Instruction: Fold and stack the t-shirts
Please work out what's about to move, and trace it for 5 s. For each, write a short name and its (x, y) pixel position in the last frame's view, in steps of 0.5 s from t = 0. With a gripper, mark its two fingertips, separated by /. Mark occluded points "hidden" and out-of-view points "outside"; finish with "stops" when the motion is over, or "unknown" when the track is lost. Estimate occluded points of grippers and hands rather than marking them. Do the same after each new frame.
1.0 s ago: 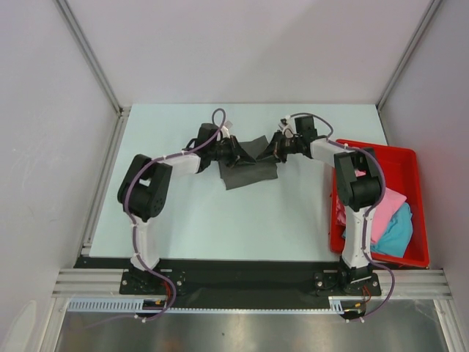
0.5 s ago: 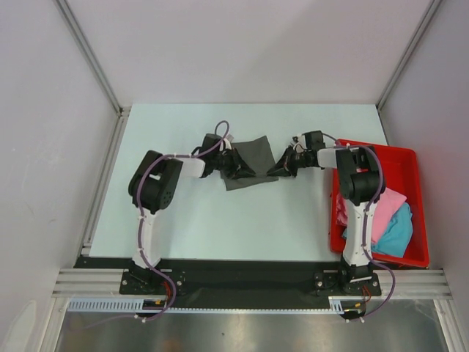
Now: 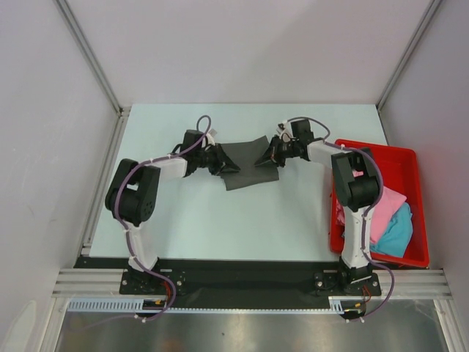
folded dark gray t-shirt: (247, 163) (247, 163) (247, 163) (247, 163) (247, 163) (247, 163) (247, 163) (247, 163) (248, 163) (275, 150) (301, 136)
robot's left gripper: (238, 170)/(239, 169) (230, 179)/(233, 176) (231, 146)/(233, 144) (225, 150)/(226, 148) (219, 147)/(223, 143) (204, 165)/(209, 161) (196, 186)/(202, 182) (195, 188)/(202, 185) (195, 194)/(201, 189) (194, 215)/(201, 211) (200, 221)/(207, 217)
robot's right gripper: (256, 165)/(256, 165) (274, 168)/(276, 170) (260, 137)/(261, 138) (257, 139)/(257, 140) (274, 121)/(278, 128) (270, 128)/(280, 133) (262, 139)/(272, 141) (260, 147)/(266, 148) (262, 152)/(262, 152) (294, 144)/(294, 144) (321, 129)/(321, 129)

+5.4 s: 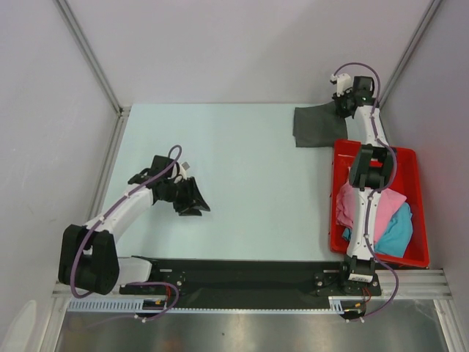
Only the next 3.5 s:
folded dark gray t-shirt: (320, 125) (328, 124) (337, 122) (346, 120) stops
robot's left gripper: (202, 213)/(209, 209) (204, 214)/(211, 210) (204, 215)/(212, 210) (203, 222)/(210, 217) (202, 223)/(209, 219) (201, 226)/(208, 222) (203, 214)/(210, 210) (195, 211)/(208, 204)
robot's right gripper: (338, 113)/(339, 113) (356, 109)/(356, 109) (361, 114)/(362, 114) (362, 110)/(363, 110) (362, 105)/(363, 105) (362, 109)/(380, 100) (332, 82)/(356, 83) (274, 172)/(293, 180)

